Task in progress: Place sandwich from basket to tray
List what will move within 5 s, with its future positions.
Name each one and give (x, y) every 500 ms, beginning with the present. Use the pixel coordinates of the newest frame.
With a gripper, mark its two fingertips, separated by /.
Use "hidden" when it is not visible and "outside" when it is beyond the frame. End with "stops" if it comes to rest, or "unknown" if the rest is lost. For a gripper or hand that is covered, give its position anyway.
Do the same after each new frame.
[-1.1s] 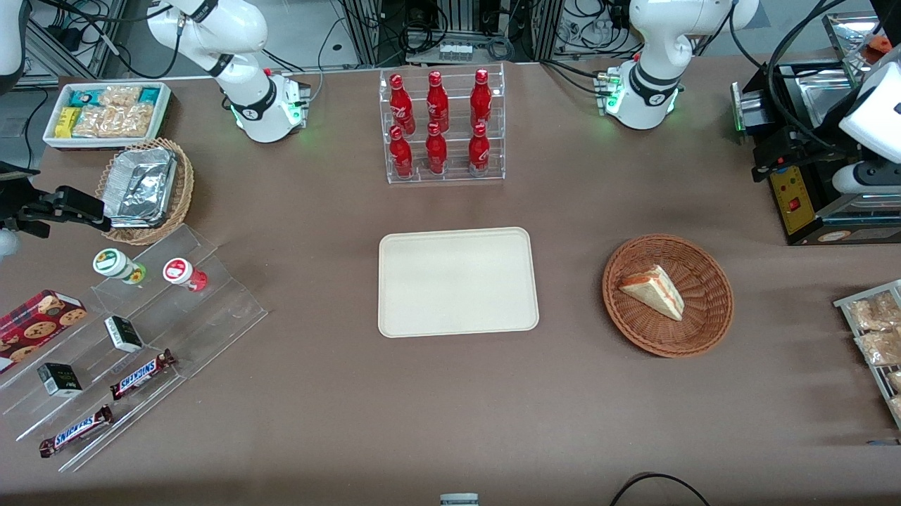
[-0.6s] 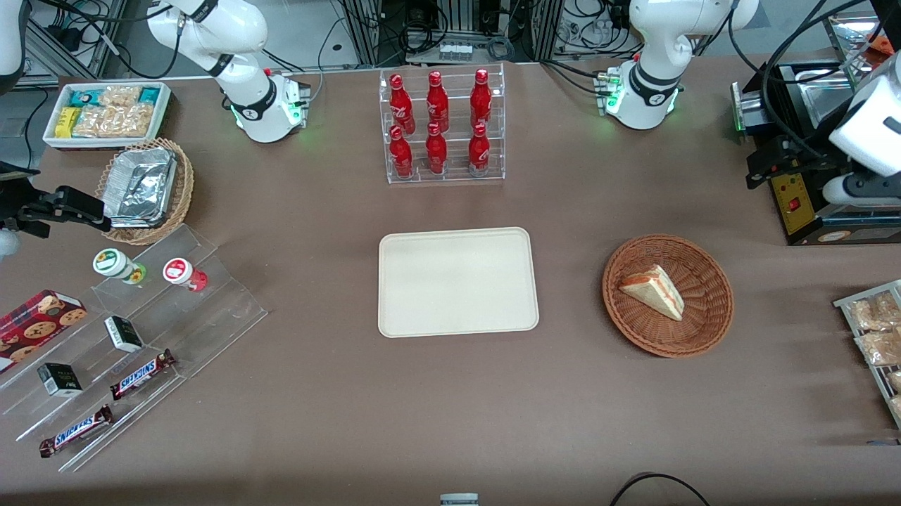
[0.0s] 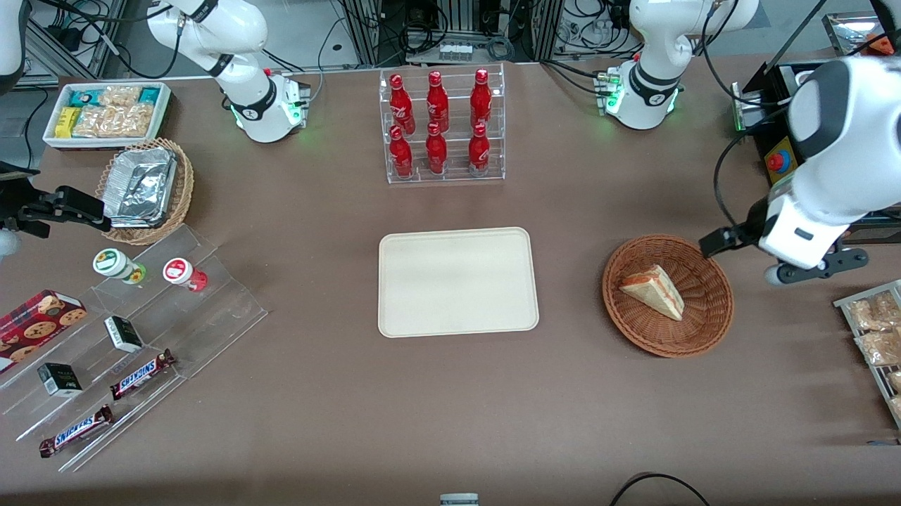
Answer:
triangular sandwich: (655, 291) (655, 291) (655, 291) (655, 291) (656, 291) (664, 289) (625, 282) (569, 273) (514, 266) (469, 273) (455, 279)
gripper: (706, 252)/(754, 241) (682, 282)/(713, 257) (657, 294)/(681, 266) (649, 297)/(671, 269) (644, 299)/(664, 272) (652, 290)/(660, 280) (657, 263)/(664, 258) (578, 246)/(585, 244) (500, 241)/(508, 240) (456, 253)/(463, 253) (453, 263)/(460, 264)

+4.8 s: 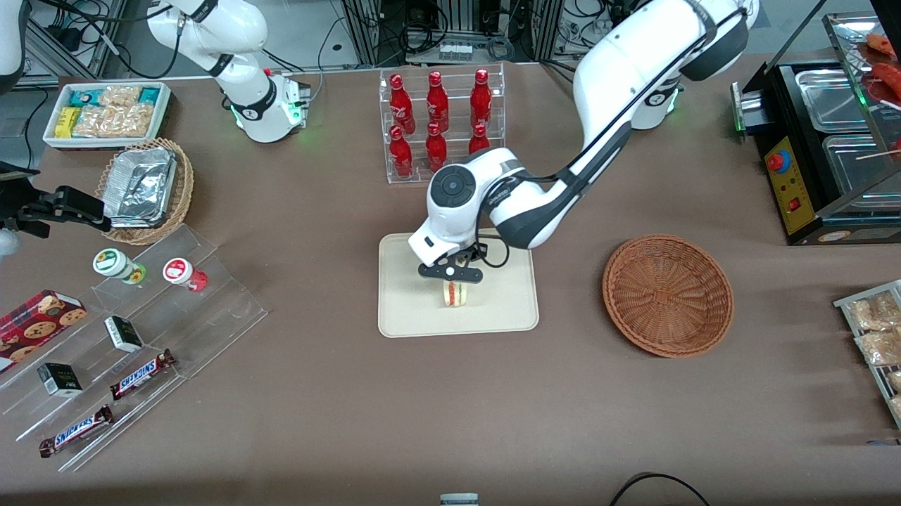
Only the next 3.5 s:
gripper: (453, 261)/(460, 262) (454, 266)/(463, 266) (448, 269)/(484, 268) (493, 277)/(538, 263) (559, 267)/(606, 245) (627, 234)/(681, 214) (709, 196)/(770, 183) (770, 138)/(837, 132)

